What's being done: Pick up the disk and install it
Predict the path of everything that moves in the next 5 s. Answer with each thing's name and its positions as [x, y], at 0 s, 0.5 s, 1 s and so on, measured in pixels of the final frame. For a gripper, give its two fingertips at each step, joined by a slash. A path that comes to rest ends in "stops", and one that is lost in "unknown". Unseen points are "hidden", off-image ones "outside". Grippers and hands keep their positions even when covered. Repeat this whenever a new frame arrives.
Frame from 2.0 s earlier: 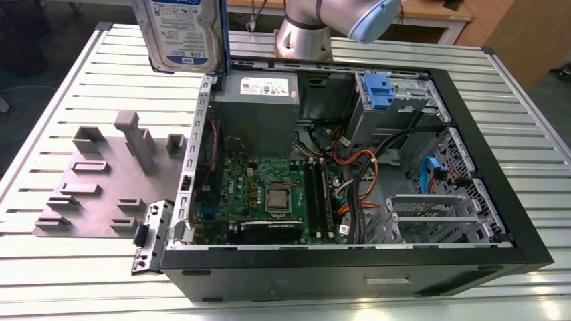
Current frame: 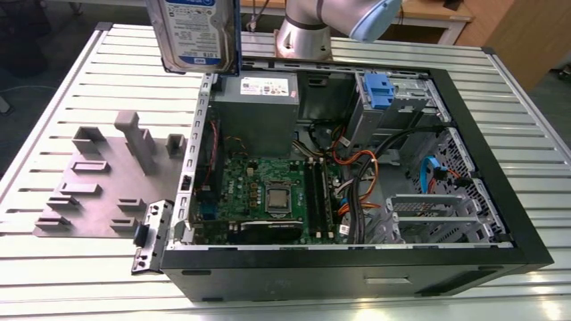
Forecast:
hard disk in blue caddy: [193, 21] [201, 21] [210, 22] [223, 22] [235, 23] [248, 23] [260, 24] [272, 24] [283, 25] [295, 26] [307, 26]

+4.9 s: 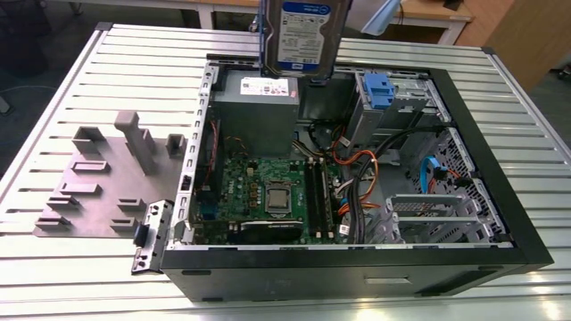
hard disk in blue caddy: [304, 26] [316, 26] [327, 28] [337, 29] [340, 29] [340, 29] [341, 30] [342, 32] [343, 35] [344, 37] [344, 40]
gripper: outside outside outside/[333, 0] outside/[344, 1] outside/[346, 1] outside/[346, 1] outside/[347, 3] outside/[348, 5] outside/[349, 8] outside/[350, 11] [348, 3]/[351, 15]

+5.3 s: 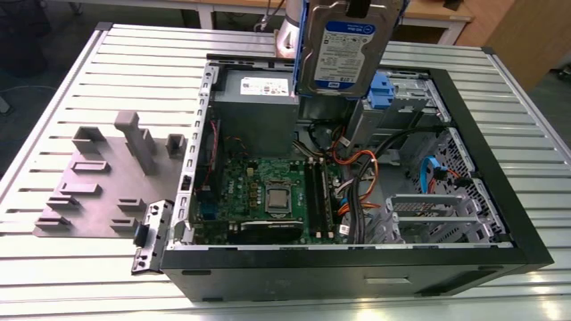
hard disk in blue caddy: [344, 42] [345, 45] [346, 47] [347, 50] [348, 53] [349, 55] [350, 58] [350, 60] [351, 63] stops
gripper: [349, 5]/[352, 17] [350, 7]/[353, 19] [351, 10]/[354, 23] [352, 13]/[355, 25] [353, 15]/[356, 28] [353, 18]/[356, 31] [354, 20]/[357, 34] [355, 23]/[358, 36] [356, 25]/[359, 39] stops

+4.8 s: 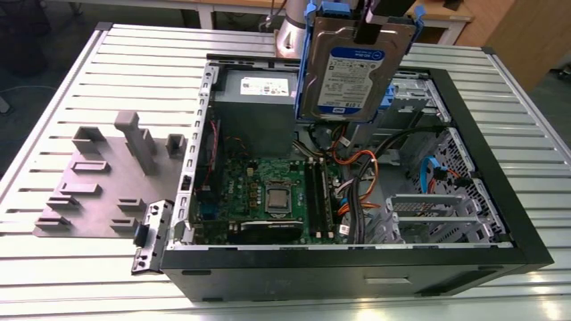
hard disk in blue caddy: [352, 66] [352, 68] [353, 72] [354, 75] [356, 80] [357, 85] [357, 88] [357, 91] [358, 94] [359, 97] [360, 101]
gripper: [357, 28]/[360, 42] [358, 30]/[361, 45] [359, 34]/[362, 49] [360, 38]/[363, 53] [361, 42]/[364, 57] [362, 46]/[366, 62] [363, 50]/[367, 66] [364, 53]/[368, 69] [364, 56]/[368, 73] [365, 59]/[369, 76] [366, 63]/[370, 81]

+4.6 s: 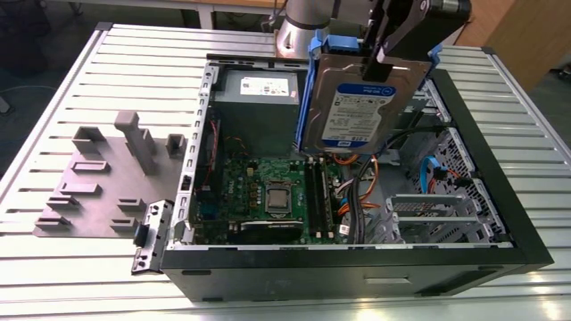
hard disk in blue caddy: [360, 98] [360, 102] [360, 106] [362, 112] [363, 119] [364, 127] [365, 136] [366, 145] [367, 153] [367, 158] [368, 159]
gripper: [366, 60]/[370, 77] [366, 64]/[371, 81] [367, 68]/[372, 86] [368, 74]/[372, 92] [369, 81]/[374, 100] [370, 90]/[375, 109] [371, 99]/[376, 120] [373, 109]/[378, 130] [374, 117]/[379, 139] [375, 123]/[379, 145] [375, 123]/[380, 145]

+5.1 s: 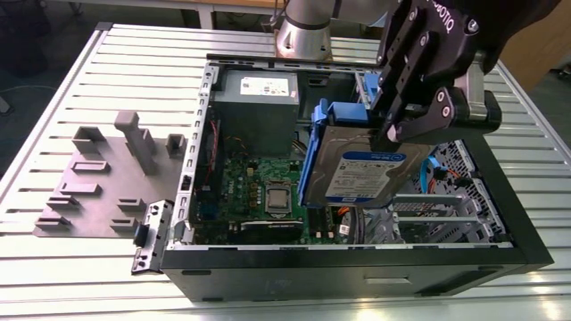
hard disk in blue caddy: [368, 159] [375, 159] [388, 159] [405, 159] [419, 159] [433, 159] [448, 160] [464, 160] [476, 161] [481, 162] [482, 164]
gripper: [375, 123]/[380, 145] [381, 123]/[386, 145] [397, 123]/[403, 145] [412, 124]/[419, 145] [428, 124]/[436, 146] [444, 124]/[452, 146] [461, 125]/[471, 146] [479, 125]/[489, 147] [494, 127]/[505, 148] [502, 129]/[514, 150] [500, 132]/[512, 153]

